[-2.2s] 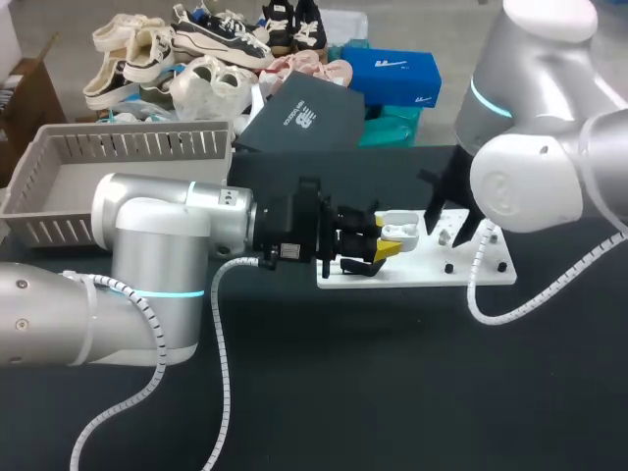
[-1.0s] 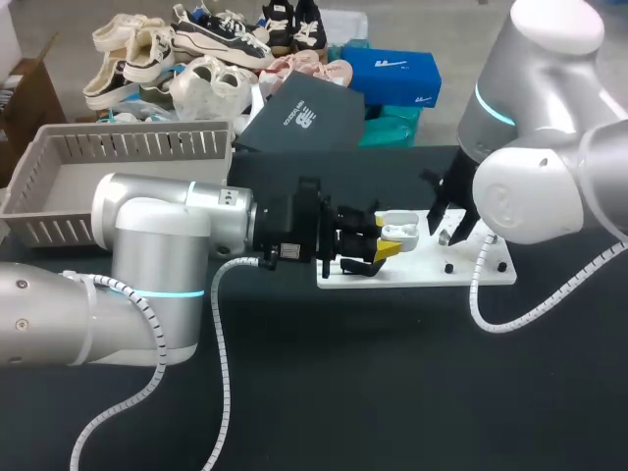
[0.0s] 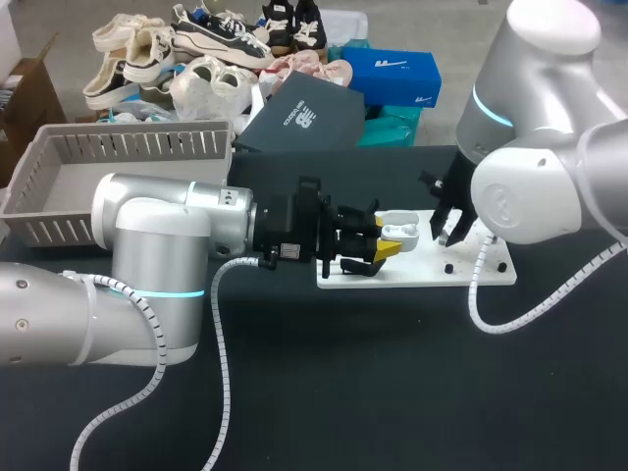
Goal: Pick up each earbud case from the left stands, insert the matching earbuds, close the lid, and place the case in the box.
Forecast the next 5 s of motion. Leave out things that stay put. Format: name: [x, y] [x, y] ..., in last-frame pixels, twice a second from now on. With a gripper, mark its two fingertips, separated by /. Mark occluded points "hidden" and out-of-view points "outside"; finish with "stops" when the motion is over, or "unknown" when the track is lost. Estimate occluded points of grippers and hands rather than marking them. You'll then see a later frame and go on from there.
white earbud: [444, 236] [452, 218] [451, 205] [436, 202] [412, 211] [399, 215] [398, 212] [397, 215] stops
robot's right gripper: [440, 239]/[448, 244] [447, 224]/[455, 229] [450, 200]/[459, 204] [433, 205]/[444, 209] [404, 214]/[415, 214] [395, 218]/[406, 218] [392, 216]/[403, 216] [394, 221]/[404, 221] [390, 223]/[400, 223] stops

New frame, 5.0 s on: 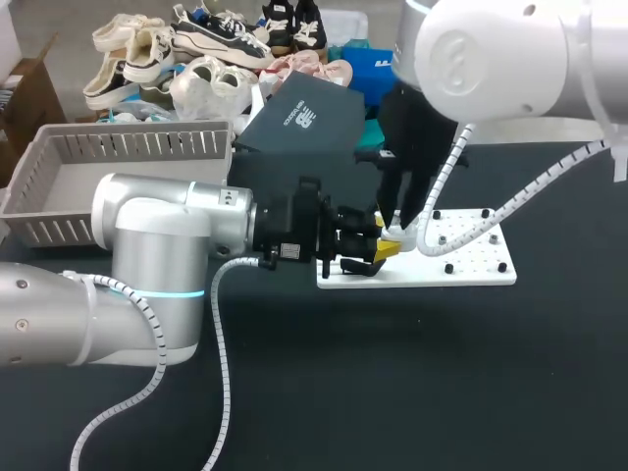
white earbud case: [399, 233] [399, 233] [399, 233] [399, 233] [399, 233] [399, 233] [400, 234] [399, 235] [349, 207] [253, 194] [186, 157]
robot's left gripper: [398, 234]/[399, 247] [397, 234]/[399, 247] [398, 234]/[399, 247] [398, 234]/[399, 247] [398, 234]/[399, 247] [398, 234]/[399, 247] [398, 234]/[399, 247] [398, 234]/[399, 247] [346, 204]/[348, 217] [248, 193]/[254, 205] [180, 160]/[189, 169]
robot's right gripper: [391, 226]/[401, 226] [390, 227]/[400, 227] [385, 229]/[403, 228] [380, 221]/[403, 221] [386, 195]/[449, 208] [405, 202]/[466, 216] [408, 219]/[471, 227] [413, 202]/[477, 213] [434, 219]/[496, 222] stops

